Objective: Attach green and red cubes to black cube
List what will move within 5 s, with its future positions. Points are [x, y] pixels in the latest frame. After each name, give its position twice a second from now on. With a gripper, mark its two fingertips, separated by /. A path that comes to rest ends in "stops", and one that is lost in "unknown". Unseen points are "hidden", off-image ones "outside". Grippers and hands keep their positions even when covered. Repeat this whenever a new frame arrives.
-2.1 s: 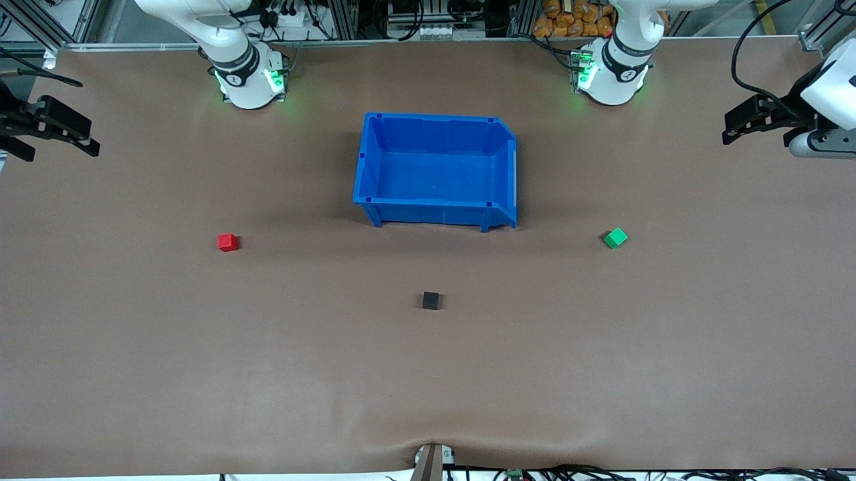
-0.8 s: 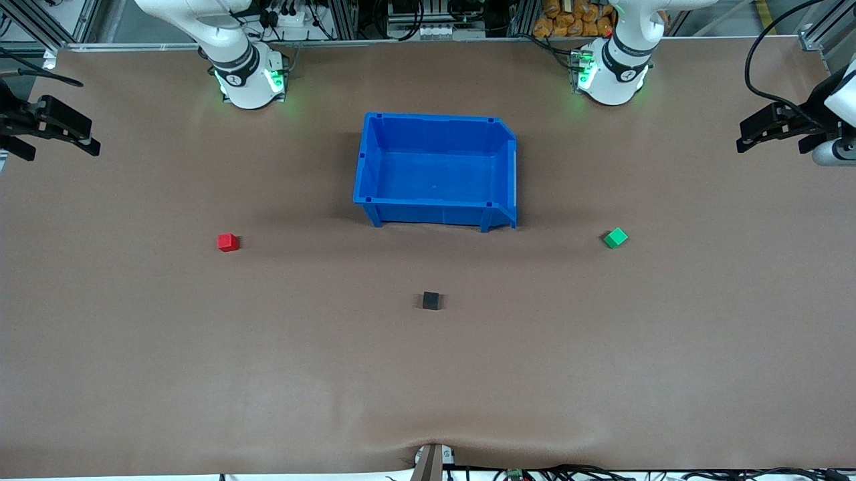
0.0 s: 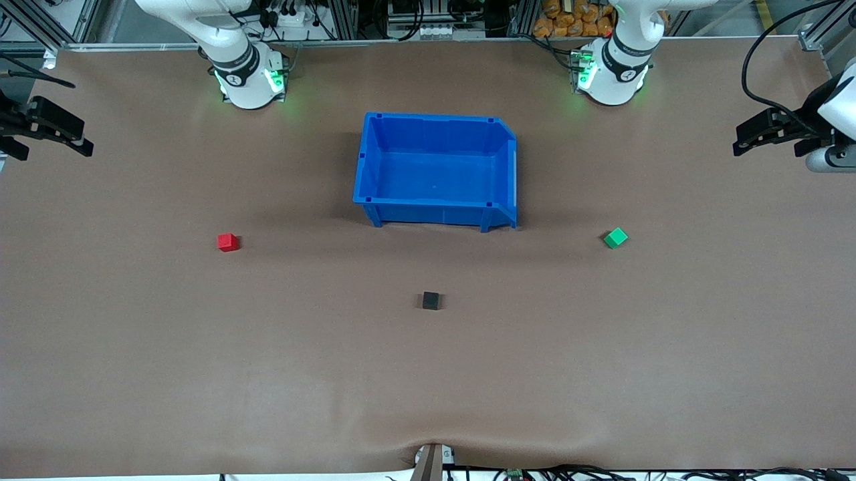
robot's left gripper: [739, 154]/[797, 154] [736, 155]/[794, 155] [730, 161]/[786, 161] [697, 199]/[747, 200] [650, 219]/[692, 217] [631, 232]/[664, 219] [632, 246]/[658, 228] [622, 248]/[646, 227] [612, 249]/[631, 232] [616, 245]/[625, 236] [605, 256]/[611, 245]
robot's right gripper: [30, 155]/[89, 151] [30, 155]/[90, 151] [30, 155]/[89, 151] [30, 155]/[89, 151] [39, 163]/[96, 159] [92, 222]/[140, 220] [144, 254]/[184, 254] [191, 256]/[225, 256] [208, 248]/[234, 248] [215, 244]/[228, 244] [208, 261]/[221, 268]

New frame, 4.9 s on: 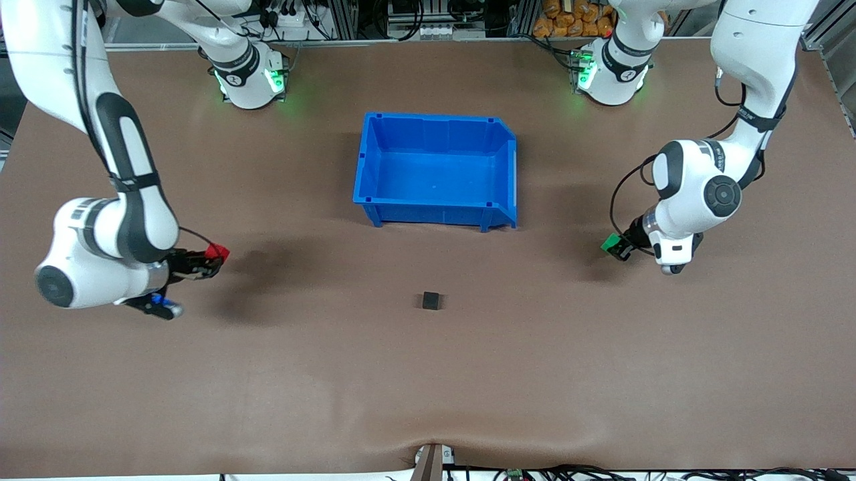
red cube: [217, 254] [249, 278] [332, 294] [377, 305] [392, 307] [403, 305] [413, 303] stops
green cube: [613, 244] [572, 269] [529, 293] [492, 304] [480, 305] [482, 306] [484, 307] [475, 302] [462, 297] [451, 299] [449, 299]
robot's left gripper: [613, 251]/[621, 241] [576, 276]/[579, 262] [535, 306]/[536, 291] [495, 311]/[494, 296] [480, 312]/[480, 297] [493, 316]/[493, 301] [492, 315]/[491, 300] [485, 309]/[483, 294] [468, 304]/[467, 290] [455, 305]/[454, 291] [453, 305]/[452, 290]
robot's right gripper: [208, 255]/[221, 260] [241, 273]/[249, 286] [332, 290]/[335, 305] [382, 298]/[381, 314] [388, 296]/[387, 311] [408, 291]/[407, 306] [417, 288]/[414, 312] [360, 277]/[364, 318] [193, 264]/[215, 300] [67, 188]/[119, 194] [50, 156]/[105, 156]

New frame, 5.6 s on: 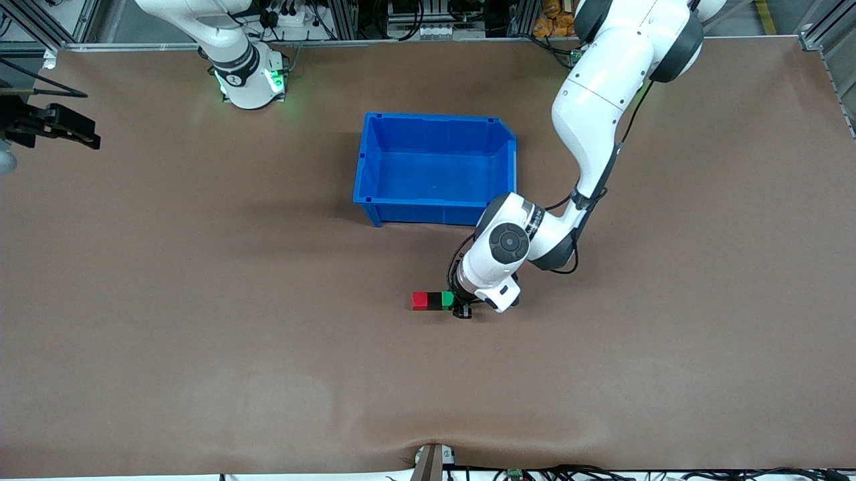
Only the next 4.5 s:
robot's left gripper: [453, 305]/[452, 290] [454, 295]/[454, 281] [461, 303]/[461, 274] [518, 310]/[532, 270] [629, 271]/[659, 236] [713, 210]/[758, 189] [700, 182]/[750, 169] [680, 177]/[735, 172] [695, 169]/[751, 166] [707, 146]/[763, 141]
robot's right gripper: [36, 142]/[96, 143] [36, 159]/[89, 160] [41, 147]/[94, 147] stops

